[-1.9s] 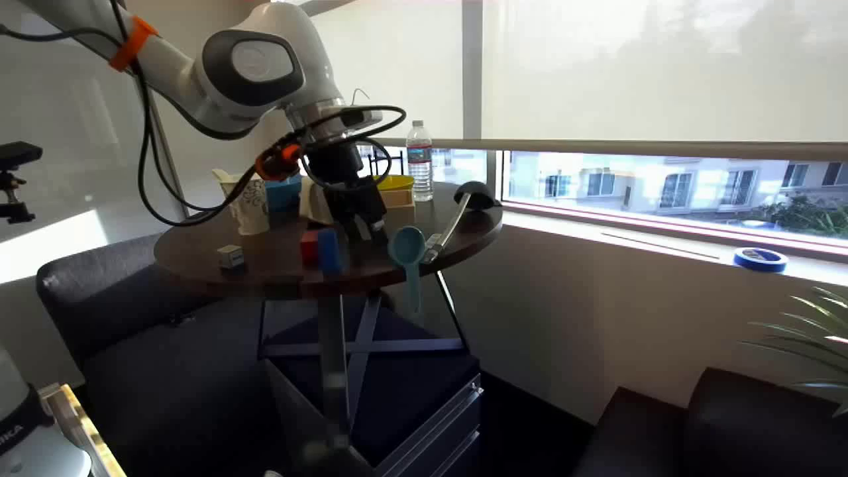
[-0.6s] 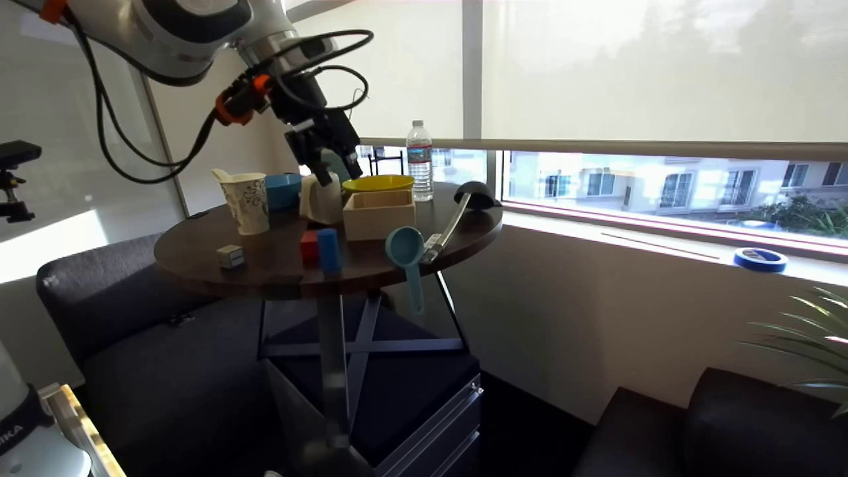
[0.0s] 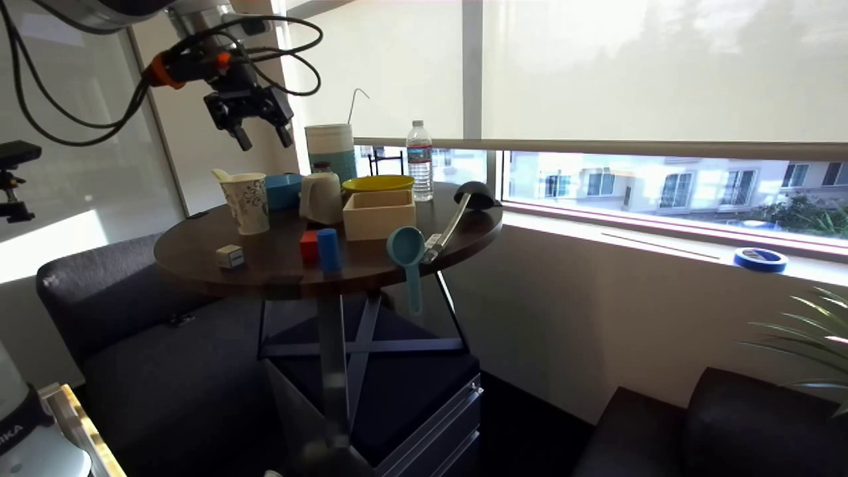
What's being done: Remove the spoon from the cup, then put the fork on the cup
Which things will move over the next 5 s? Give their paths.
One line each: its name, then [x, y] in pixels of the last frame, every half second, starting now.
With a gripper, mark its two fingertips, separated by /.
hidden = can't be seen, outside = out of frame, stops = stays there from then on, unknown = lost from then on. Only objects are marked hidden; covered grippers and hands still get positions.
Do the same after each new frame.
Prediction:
patterned paper cup: [246, 204] [246, 204] [246, 204] [246, 204] [247, 204] [249, 204] [251, 204] [243, 205] [230, 205] stops
cream plastic spoon: [238, 199] [238, 199] [238, 199] [238, 199] [239, 199] [243, 199] [246, 199] [244, 198] [240, 197] [238, 195] [239, 180]
gripper: [288, 146]/[252, 149] [248, 156]/[203, 158] [242, 159]/[195, 161] [247, 164]/[202, 166] [251, 176]/[215, 178] [251, 177]/[223, 178] [255, 173]/[223, 175] [249, 172]/[239, 173] [251, 167]/[249, 167] [254, 163]/[252, 163] [254, 146]/[252, 146]

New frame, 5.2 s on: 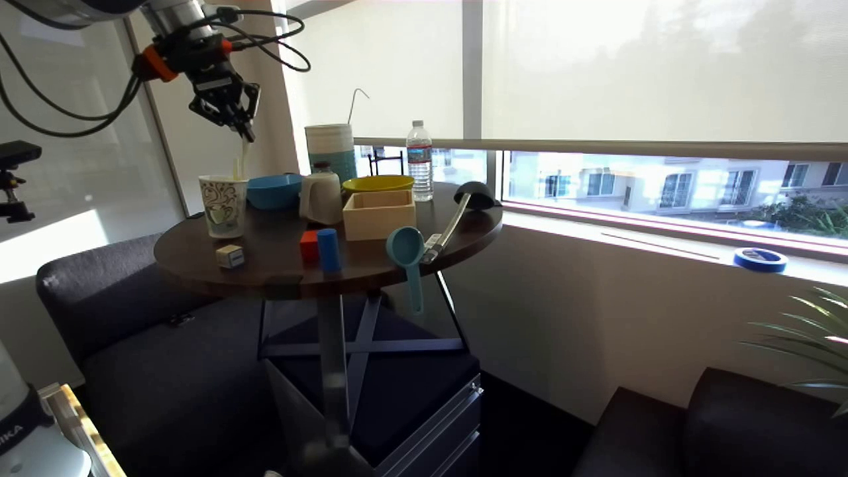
cream plastic spoon: [240, 174] [244, 164] [239, 151] [235, 136] [223, 153] [212, 169] [217, 189] [229, 204] [235, 217] [237, 227] [237, 227]
cream plastic fork: [231, 196] [230, 199] [222, 203] stops
gripper: [251, 141]/[249, 141] [250, 130]/[248, 131] [245, 118]/[243, 119] [239, 102]/[237, 102] [226, 107]/[224, 107] [221, 138]/[219, 138] [232, 165]/[230, 165] [246, 179]/[244, 178] [260, 183]/[244, 180] [276, 173]/[240, 167] [285, 146]/[249, 148]

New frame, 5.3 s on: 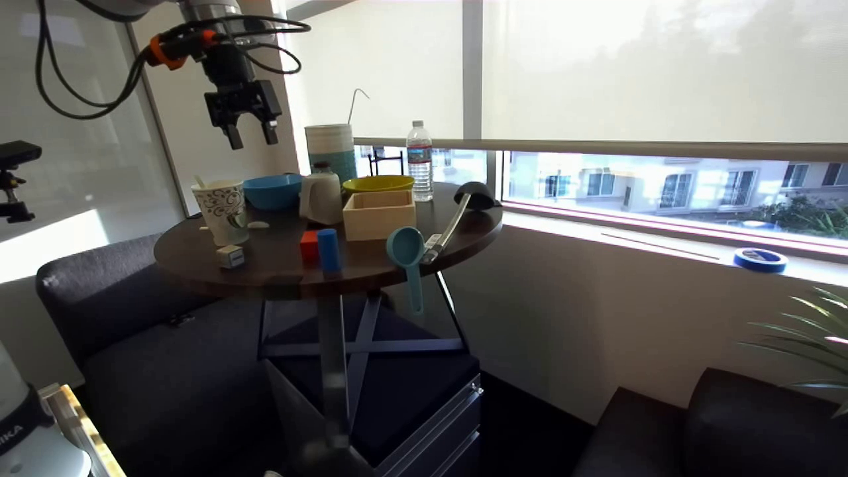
patterned paper cup: [221, 212] [221, 212] [221, 212] [221, 212] [221, 212] [222, 212] [227, 213] [234, 213] [240, 212] stops
cream plastic fork: [217, 208] [217, 208] [217, 208] [217, 208] [217, 208] [218, 208] [222, 207] [228, 204] [233, 197] [231, 185] [221, 167]
gripper: [270, 145]/[239, 149] [232, 163]/[197, 165] [210, 176]/[178, 170] [211, 185]/[194, 178] [206, 190]/[199, 184] [204, 184]/[202, 181] [204, 180]/[203, 180] [206, 176]/[206, 176] [216, 171]/[216, 170] [216, 160]/[215, 159] [204, 141]/[203, 140]

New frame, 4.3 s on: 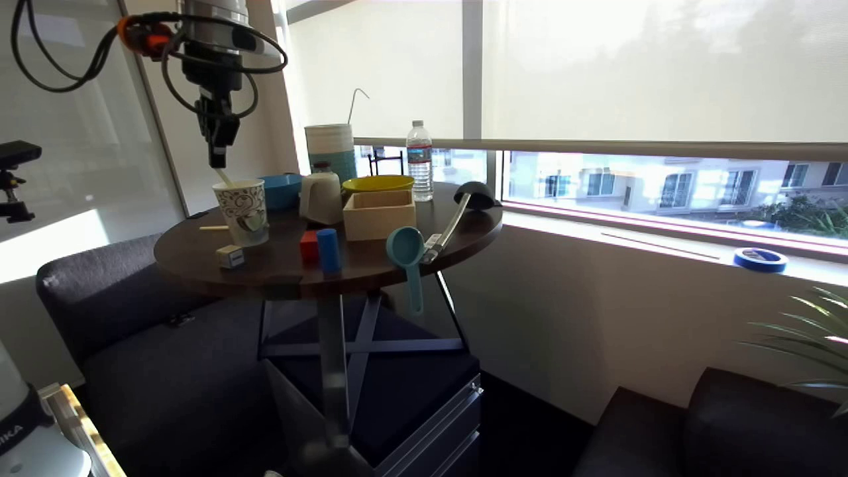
cream plastic fork: [236, 193] [226, 175] [221, 160] [224, 152] [221, 157] [220, 164] [224, 169] [227, 173] [227, 177] stops
gripper: [218, 167]/[217, 166] [209, 151]/[208, 150] [203, 130]/[202, 129] [209, 123]/[207, 122] [210, 140]/[208, 138] [219, 161]/[218, 159] [227, 165]/[225, 164] [231, 170]/[229, 168] [228, 177]/[226, 176] [229, 177]/[227, 175] [236, 181]/[234, 180]

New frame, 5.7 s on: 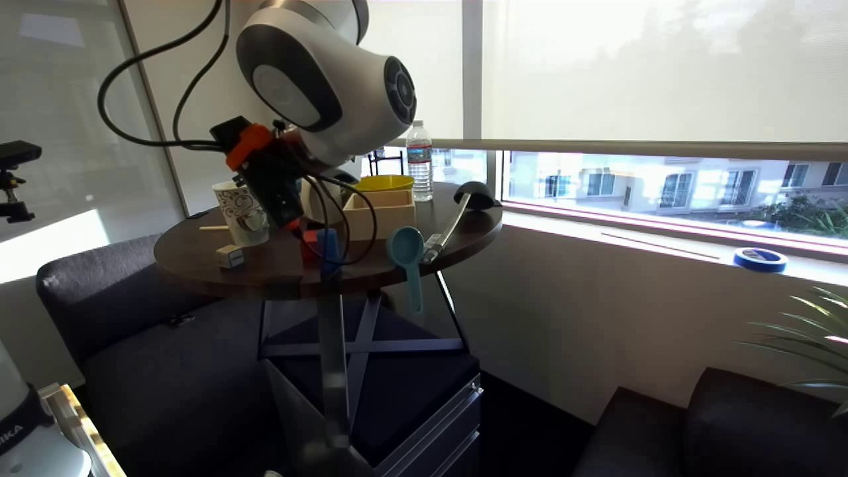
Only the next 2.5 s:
gripper: [241, 183]/[239, 180] [248, 192]/[233, 170] [267, 190]/[236, 145] [276, 153]/[236, 118] [276, 130]/[231, 114] [280, 127]/[234, 117]

